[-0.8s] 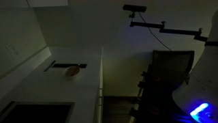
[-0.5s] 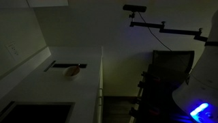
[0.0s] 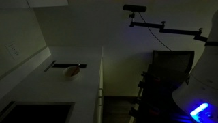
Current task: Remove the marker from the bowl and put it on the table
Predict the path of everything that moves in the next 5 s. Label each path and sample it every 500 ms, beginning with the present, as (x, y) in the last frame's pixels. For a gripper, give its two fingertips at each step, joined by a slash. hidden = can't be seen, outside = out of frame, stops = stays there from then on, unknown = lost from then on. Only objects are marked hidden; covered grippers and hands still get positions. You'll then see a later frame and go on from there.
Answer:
gripper: outside (116, 13)/(107, 19) (94, 33)/(90, 41) (87, 36)/(84, 45) (84, 44)/(84, 51) (79, 58)/(84, 63) (74, 63)/(79, 67) (74, 67)/(79, 69) (75, 68)/(79, 70) (74, 66)/(79, 68) (71, 67)/(77, 69)

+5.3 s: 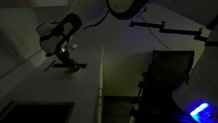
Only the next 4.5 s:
red marker: (75, 70) (74, 70) (74, 69) (75, 69) (75, 68) (72, 72) (64, 78) (59, 81) (57, 85) (56, 86)
gripper: (69, 67)/(76, 70) (70, 69)/(76, 70) (75, 69)/(76, 70) (76, 69)/(77, 70) (77, 65)/(78, 66) (74, 71)/(75, 71) (63, 75)/(66, 75) (59, 81)/(62, 80) (54, 81)/(60, 79) (51, 72)/(65, 70)

